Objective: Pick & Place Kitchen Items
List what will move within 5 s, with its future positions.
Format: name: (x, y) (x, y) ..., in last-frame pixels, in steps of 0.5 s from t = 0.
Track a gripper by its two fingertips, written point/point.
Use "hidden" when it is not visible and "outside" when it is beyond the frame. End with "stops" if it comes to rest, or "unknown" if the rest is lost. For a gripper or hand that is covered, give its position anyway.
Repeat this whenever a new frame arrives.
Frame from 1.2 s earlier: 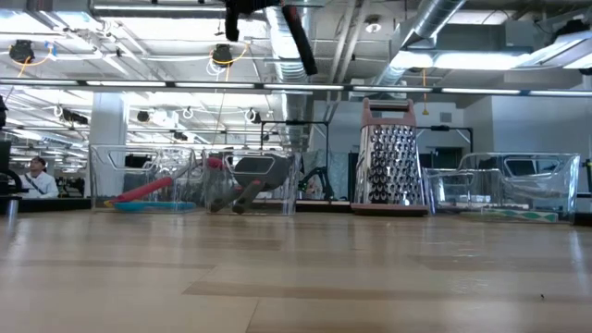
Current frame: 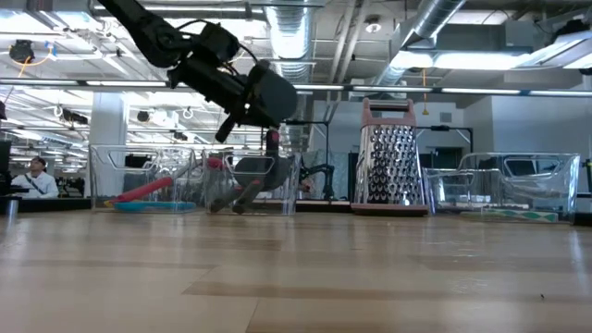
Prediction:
gray spatula with red-accented handle: (273, 117) (280, 148) (280, 156) (281, 176) stops
robot's left gripper: (279, 125)/(279, 125) (286, 153)/(286, 153) (284, 161)/(287, 157) (279, 139)/(287, 129) (264, 46)/(267, 38) outside outside outside outside outside outside

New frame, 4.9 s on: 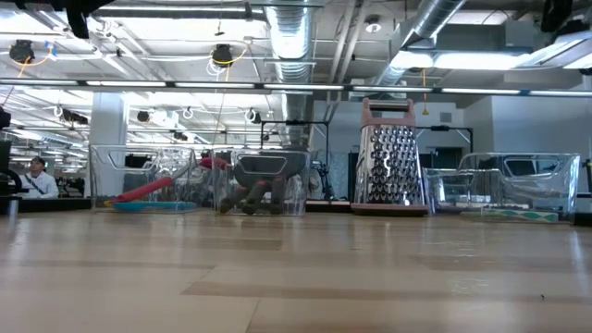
robot's left gripper: outside (139, 3)/(139, 3) (160, 56)/(160, 56) (159, 62)/(159, 62) stops
robot's right gripper: outside outside (466, 58)/(466, 58) (459, 88)/(459, 88) stops

